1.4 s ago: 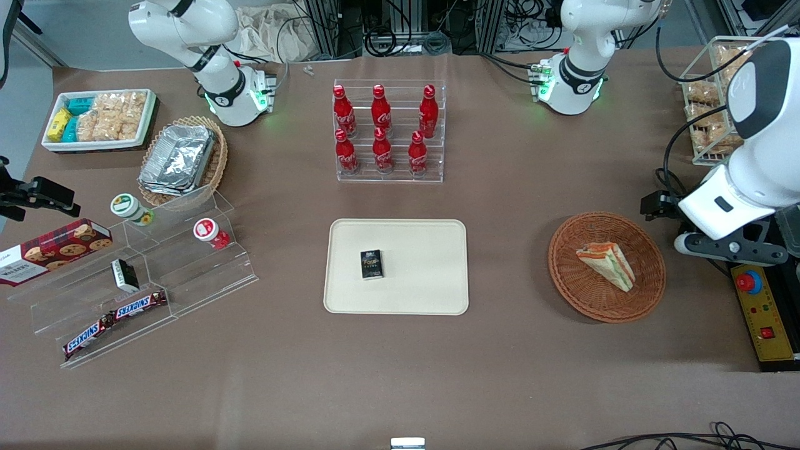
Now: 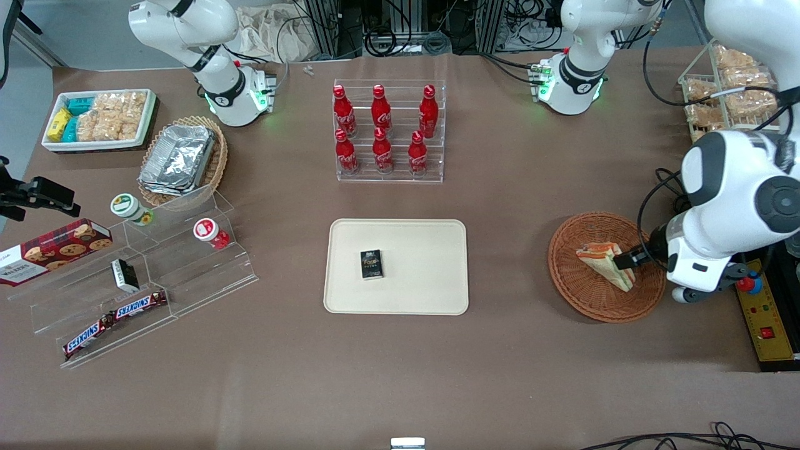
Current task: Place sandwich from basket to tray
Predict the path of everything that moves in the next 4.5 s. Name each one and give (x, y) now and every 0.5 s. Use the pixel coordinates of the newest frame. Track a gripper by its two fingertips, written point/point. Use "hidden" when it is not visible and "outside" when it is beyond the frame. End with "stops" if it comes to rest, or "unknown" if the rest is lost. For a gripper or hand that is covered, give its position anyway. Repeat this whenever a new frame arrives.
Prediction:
wrapped triangular sandwich: (608, 265) (608, 265) (608, 265) (610, 265) (618, 266) (573, 260) hidden hidden hidden (438, 256)
right gripper: (616, 257)/(619, 266) (612, 260)/(608, 272) (611, 261)/(602, 273) (617, 259)/(606, 270) (627, 259)/(617, 272) (581, 248)/(570, 259) (503, 250)/(489, 253) (484, 250)/(470, 250) (491, 247)/(476, 246) (497, 243)/(482, 242)

